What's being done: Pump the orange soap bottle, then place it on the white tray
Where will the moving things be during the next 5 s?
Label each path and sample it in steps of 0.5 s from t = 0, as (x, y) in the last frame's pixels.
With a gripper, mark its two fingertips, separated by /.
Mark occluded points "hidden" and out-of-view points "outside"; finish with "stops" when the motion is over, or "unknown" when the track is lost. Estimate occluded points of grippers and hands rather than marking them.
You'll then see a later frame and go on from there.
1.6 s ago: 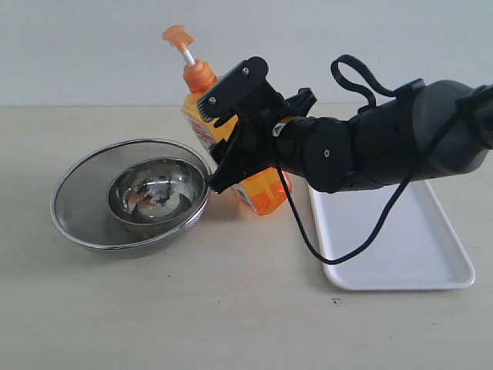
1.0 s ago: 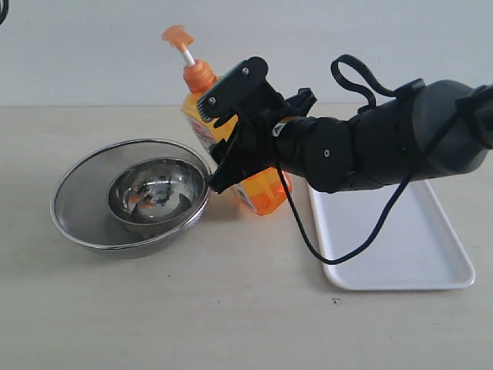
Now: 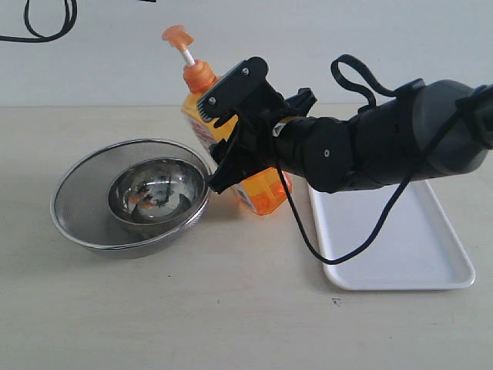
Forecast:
robot's left gripper: outside outside outside outside outside outside outside outside/(204, 2) (199, 21)/(200, 24) (189, 34)/(190, 37) (184, 42)/(184, 45)

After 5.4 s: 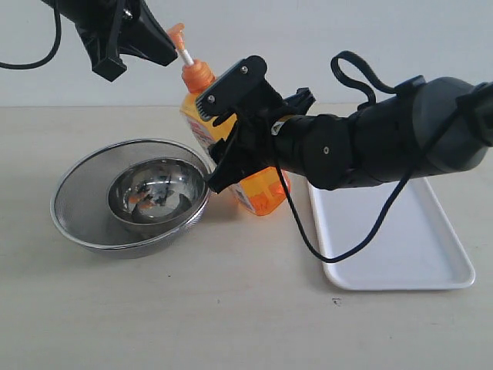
robot's left gripper: (173, 51)/(174, 54) (164, 58)/(164, 61) (177, 23)/(177, 26) outside (150, 35)/(150, 38) (159, 57)/(160, 60) (160, 53)/(160, 56) (166, 50)/(166, 53) outside/(164, 1) (170, 14)/(171, 17) (171, 22)/(172, 25)

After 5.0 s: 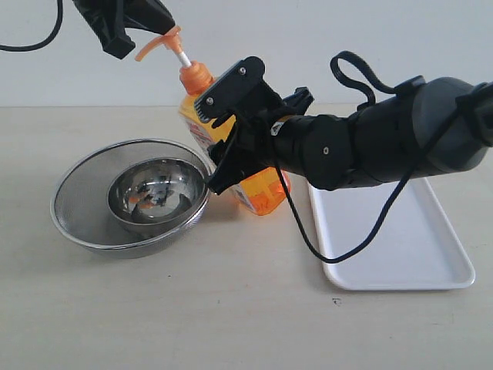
robot's left gripper: (171, 22)/(172, 25) (176, 23)/(178, 26) (183, 27)/(185, 30) (184, 27)/(185, 30) (184, 27)/(185, 30) (184, 27)/(185, 30) (184, 28)/(185, 31) (184, 28)/(185, 31) (188, 36)/(189, 39) stops

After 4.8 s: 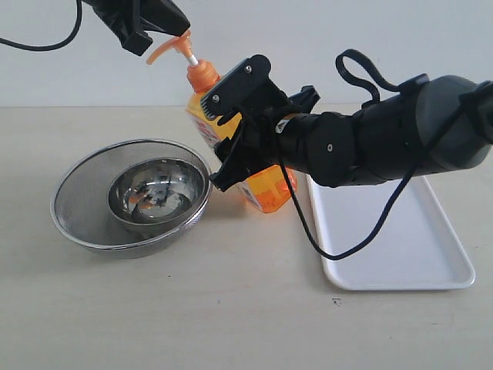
robot's left gripper: (189, 37)/(190, 39) (189, 37)/(190, 39) (186, 33)/(187, 35) (183, 29)/(184, 32) outside outside (168, 21)/(169, 23) (170, 20)/(171, 23) (181, 26)/(181, 28) (182, 26)/(183, 29) (185, 37)/(186, 39)

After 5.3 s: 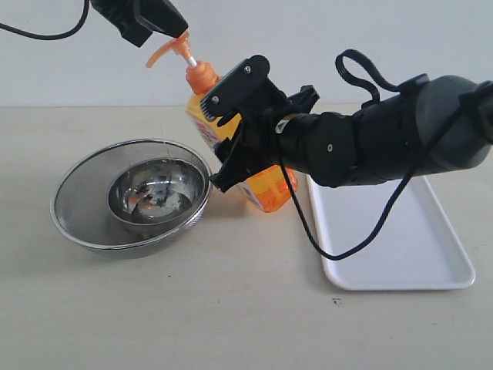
robot's left gripper: (188, 39)/(189, 41) (188, 39)/(189, 42) (189, 40)/(190, 42) (192, 42)/(193, 44) (193, 43)/(194, 46) (203, 45)/(204, 47) (204, 45)/(205, 47) (204, 45)/(205, 47) (196, 42)/(197, 44) (190, 36)/(191, 39) (180, 9)/(180, 12)

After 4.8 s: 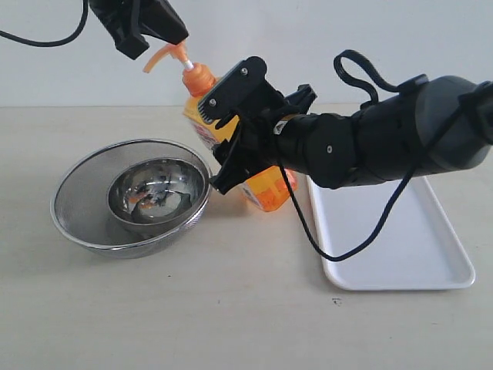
robot's left gripper: (184, 31)/(185, 34) outside outside outside outside outside stops

